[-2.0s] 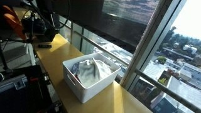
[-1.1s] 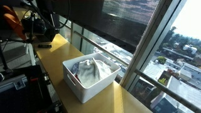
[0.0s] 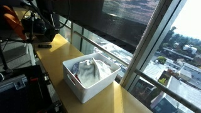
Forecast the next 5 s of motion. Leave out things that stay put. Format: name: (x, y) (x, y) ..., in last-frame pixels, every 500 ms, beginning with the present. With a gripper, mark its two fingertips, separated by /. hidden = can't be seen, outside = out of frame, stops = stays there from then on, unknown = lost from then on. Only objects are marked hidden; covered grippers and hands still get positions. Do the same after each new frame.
white towel: (93, 72) (93, 72) (93, 72) (93, 72) (93, 72) (93, 72) (93, 73) (94, 75) (94, 76) (94, 71) (96, 62)
blue patterned cloth: (78, 68) (78, 68) (78, 68) (78, 68) (78, 68) (78, 68) (78, 68) (78, 70) (79, 70) (80, 67) (84, 57)
gripper: (57, 34)/(49, 29) (57, 34)/(49, 29) (58, 33)/(50, 28) (76, 33)/(69, 28) (89, 45)/(83, 41) (95, 59)/(89, 54) (95, 69)/(90, 64) (91, 78)/(87, 73) (91, 79)/(89, 77) (94, 68)/(93, 68) (101, 49)/(101, 49)

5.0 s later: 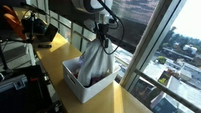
white towel: (96, 62) (102, 35) (92, 13) (82, 28) (73, 42) (65, 55) (67, 50) (72, 47) (70, 53) (73, 56) (75, 57)
blue patterned cloth: (84, 57) (87, 35) (75, 13) (68, 28) (61, 43) (54, 57) (57, 52) (62, 51) (61, 57) (66, 57) (68, 57)
gripper: (101, 49)/(101, 49) (105, 16)/(105, 16) outside (67, 3)/(67, 3) (67, 35)/(67, 35) (66, 44)/(66, 44) (68, 36)/(68, 36) (72, 36)/(72, 36) (71, 45)/(71, 45) (81, 40)/(78, 38) (91, 39)/(85, 36)

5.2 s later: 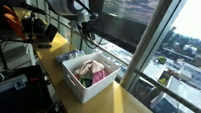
pale pink cloth: (90, 67) (90, 67) (90, 68) (90, 67) (91, 65) (96, 50) (93, 22) (76, 15) (67, 36) (69, 47) (71, 46)
gripper: (93, 44)/(87, 40) (92, 62)/(87, 57) (89, 68)/(85, 63) (88, 72)/(86, 70) (92, 65)/(91, 64) (100, 41)/(99, 41) (95, 7)/(94, 7) outside (68, 29)/(67, 28) (70, 39)/(69, 39) (72, 38)/(72, 38)

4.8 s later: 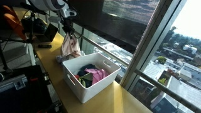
pale pink cloth: (70, 47) (71, 46) (70, 49) (68, 56) stops
magenta cloth: (98, 76) (98, 76) (98, 76) (98, 76) (98, 76) (98, 76) (98, 76) (98, 77) (98, 77) (98, 75) (102, 67)
dark blue cloth: (87, 74) (87, 74) (87, 74) (87, 74) (87, 74) (87, 74) (86, 75) (85, 75) (84, 76) (85, 74) (88, 66)
gripper: (72, 39)/(71, 38) (73, 37)/(72, 37) (70, 42)/(69, 42) (75, 44)/(72, 42) (87, 47)/(82, 44) (99, 64)/(94, 59) (96, 76)/(92, 71) (91, 81)/(88, 76) (90, 82)/(88, 78) (90, 79)/(90, 78) (95, 67)/(95, 67)

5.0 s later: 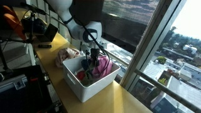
magenta cloth: (102, 67) (107, 52) (104, 31) (91, 20) (82, 30) (73, 40) (73, 45) (72, 50) (71, 50) (71, 51) (70, 52)
dark blue cloth: (88, 66) (92, 51) (86, 30) (73, 19) (65, 29) (58, 38) (58, 44) (57, 49) (57, 52) (57, 54) (57, 56)
red plush radish with green leaves: (85, 77) (90, 63) (86, 45) (74, 35) (66, 44) (58, 52) (59, 57) (58, 61) (57, 64) (57, 66) (57, 68)
gripper: (95, 67)/(95, 67) (99, 52)/(99, 52) (98, 28)/(98, 28) (80, 19)/(80, 19) (69, 29)/(69, 29) (65, 40)/(65, 40) (66, 45)/(66, 45) (65, 50)/(65, 50) (67, 52)/(65, 50) (74, 45)/(69, 42) (76, 40)/(71, 36)

